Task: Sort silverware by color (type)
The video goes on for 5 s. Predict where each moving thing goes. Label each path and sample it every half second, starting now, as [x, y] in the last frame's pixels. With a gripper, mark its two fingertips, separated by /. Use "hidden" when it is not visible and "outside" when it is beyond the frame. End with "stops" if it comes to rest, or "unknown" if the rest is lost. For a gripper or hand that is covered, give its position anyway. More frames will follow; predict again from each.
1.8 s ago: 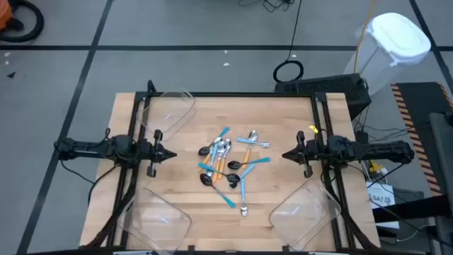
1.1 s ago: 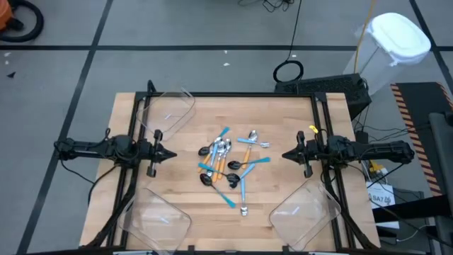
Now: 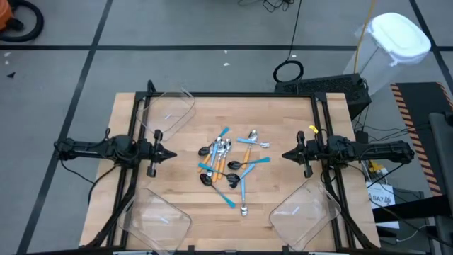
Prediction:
robot's right gripper: [281, 158]/[281, 157] [281, 158]/[281, 157] [281, 157]/[281, 157] [282, 156]/[281, 156] [280, 149]/[280, 148] [274, 153]/[274, 153] [266, 157]/[266, 156] [266, 153]/[266, 153] [257, 159]/[258, 155] [257, 161]/[258, 156] [255, 161]/[255, 153]

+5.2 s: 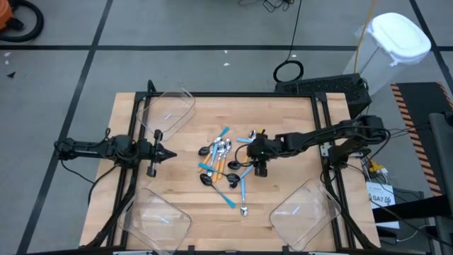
black spoon with teal handle: [248, 162] [248, 162] [248, 162] [248, 163] [248, 163] [248, 164] [248, 163] [249, 162] [242, 163] [233, 159] [223, 153]
robot's right gripper: [248, 162]/[249, 154] [248, 162]/[249, 154] [248, 163]/[249, 156] [248, 163]/[249, 158] [248, 164]/[249, 159] [248, 165]/[248, 160] [248, 163]/[248, 162] [248, 162]/[248, 162] [244, 163]/[244, 162] [229, 162]/[229, 162] [222, 155]/[222, 154]

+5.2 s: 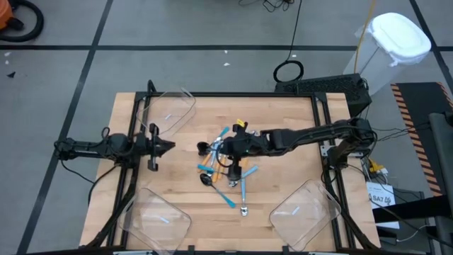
black spoon with teal handle: [219, 150] [215, 148] [212, 146] [210, 144] [211, 142] [211, 140] [212, 141] stops
robot's left gripper: [176, 144]/[176, 146] [178, 133]/[178, 146] [200, 143]/[200, 157] [212, 145]/[214, 158] [215, 144]/[218, 156] [223, 143]/[227, 155] [227, 139]/[231, 149] [228, 142]/[229, 143] [224, 145]/[224, 145] [217, 150]/[217, 150] [216, 148]/[216, 148]
robot's right gripper: [219, 150]/[219, 150] [209, 135]/[209, 134] [208, 138]/[208, 137] [209, 143]/[209, 143] [212, 139]/[212, 138] [214, 135]/[215, 135] [215, 133]/[215, 133] [215, 135]/[215, 134] [215, 140]/[216, 137] [214, 142]/[214, 137] [213, 144]/[213, 139]

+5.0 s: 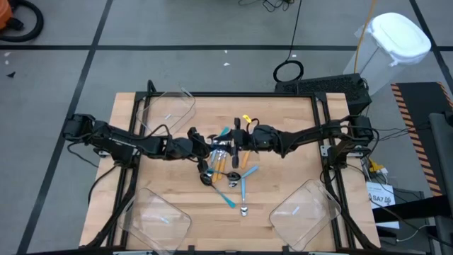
black spoon with teal handle: [214, 144] [214, 143] [214, 145] [214, 145] [214, 145] [215, 145] [219, 144] [227, 135] [225, 131] [219, 126] [216, 125]
robot's left gripper: [216, 148]/[216, 148] [217, 147]/[217, 148] [218, 150]/[218, 150] [218, 151]/[218, 151] [218, 151]/[218, 152] [216, 148]/[218, 153] [214, 148]/[216, 153] [213, 148]/[215, 153] [212, 139]/[215, 146] [203, 126]/[213, 139] [201, 124]/[210, 134]
robot's right gripper: [213, 144]/[213, 139] [213, 144]/[213, 139] [212, 145]/[213, 142] [212, 145]/[213, 141] [213, 144]/[213, 143] [215, 141]/[215, 141] [221, 141]/[221, 141] [227, 133]/[227, 133] [226, 130]/[226, 130] [220, 125]/[220, 125] [217, 125]/[217, 125]

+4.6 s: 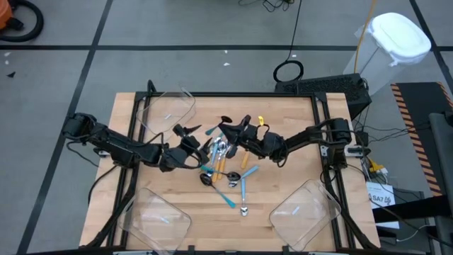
black spoon with teal handle: [218, 125] [216, 125] [216, 125] [216, 125] [217, 124] [217, 124] [217, 125] [219, 129] [205, 122] [192, 103] [181, 99]
robot's left gripper: [203, 126]/[213, 138] [202, 124]/[211, 133] [205, 125]/[212, 133] [207, 126]/[213, 133] [207, 126]/[213, 132] [209, 127]/[213, 130] [211, 129]/[213, 131] [213, 132]/[213, 132] [202, 128]/[202, 128] [183, 114]/[183, 114] [166, 114]/[166, 114]
robot's right gripper: [219, 124]/[219, 124] [217, 125]/[217, 125] [217, 125]/[217, 125] [217, 124]/[217, 124] [218, 123]/[218, 123] [218, 123]/[218, 123] [217, 123]/[217, 123] [215, 127]/[216, 125] [215, 132]/[217, 128] [224, 145]/[225, 140] [227, 159]/[228, 153]

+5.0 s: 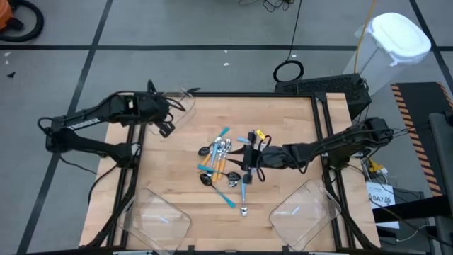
black spoon with teal handle: [181, 99] [174, 101] [170, 104] [169, 105] hidden hidden hidden hidden hidden [171, 119] [172, 119]
robot's left gripper: [166, 114]/[166, 114] [152, 115]/[152, 115] [153, 117]/[153, 118] [153, 119]/[154, 120] [155, 120]/[156, 121] [156, 120]/[156, 121] [159, 119]/[160, 120] [160, 119]/[160, 120] [160, 119]/[161, 120] [160, 118]/[163, 120] [166, 114]/[169, 116]
robot's right gripper: [227, 159]/[228, 153] [232, 184]/[232, 178] [245, 213]/[243, 208] [247, 214]/[245, 208] [247, 213]/[245, 208] [245, 209]/[243, 204] stops

